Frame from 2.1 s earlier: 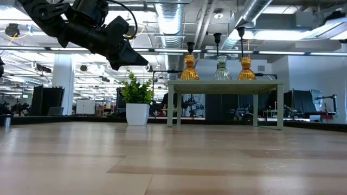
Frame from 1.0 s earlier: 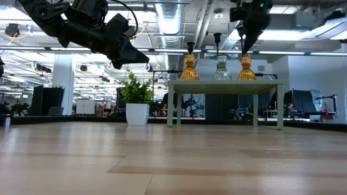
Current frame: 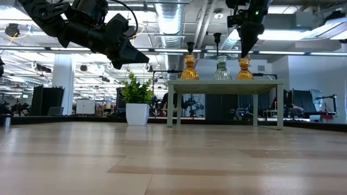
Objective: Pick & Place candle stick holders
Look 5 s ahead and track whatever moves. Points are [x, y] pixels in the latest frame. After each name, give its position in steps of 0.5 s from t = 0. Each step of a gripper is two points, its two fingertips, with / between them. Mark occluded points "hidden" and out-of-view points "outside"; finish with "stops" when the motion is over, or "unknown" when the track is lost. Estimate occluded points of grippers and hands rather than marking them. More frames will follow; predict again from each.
amber glass candlestick holder: [245, 70] [250, 70] stops
robot's left gripper: [148, 60]/[148, 60] [148, 60]/[148, 60] [148, 60]/[148, 60] [148, 60]/[148, 60] [148, 60]/[148, 60] [147, 53]/[147, 53] [117, 10]/[117, 10] [100, 7]/[99, 7] [98, 13]/[98, 12] [99, 12]/[98, 11] [96, 15]/[95, 14]
robot's right gripper: [243, 58]/[243, 58] [249, 60]/[249, 60] [251, 60]/[251, 60] [250, 60]/[250, 60] [244, 44]/[244, 44] [239, 7]/[239, 7] [250, 1]/[250, 1] [262, 2]/[262, 2] [270, 6]/[270, 6] [270, 4]/[270, 4] outside

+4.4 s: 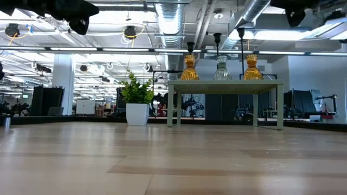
robot's left gripper: [99, 12]/[98, 12] [98, 14]/[97, 14] [95, 12]/[94, 11] [94, 10]/[94, 9] [100, 24]/[99, 23] [102, 27]/[101, 26] [103, 26]/[102, 26] outside outside [84, 42]/[84, 42] [87, 53]/[86, 52]
robot's right gripper: [270, 5]/[270, 5] [272, 2]/[272, 2] outside outside [280, 18]/[280, 18] [275, 32]/[275, 32] [274, 36]/[274, 36] [274, 34]/[274, 34] [274, 35]/[274, 35] [274, 38]/[274, 38] [274, 46]/[274, 46]

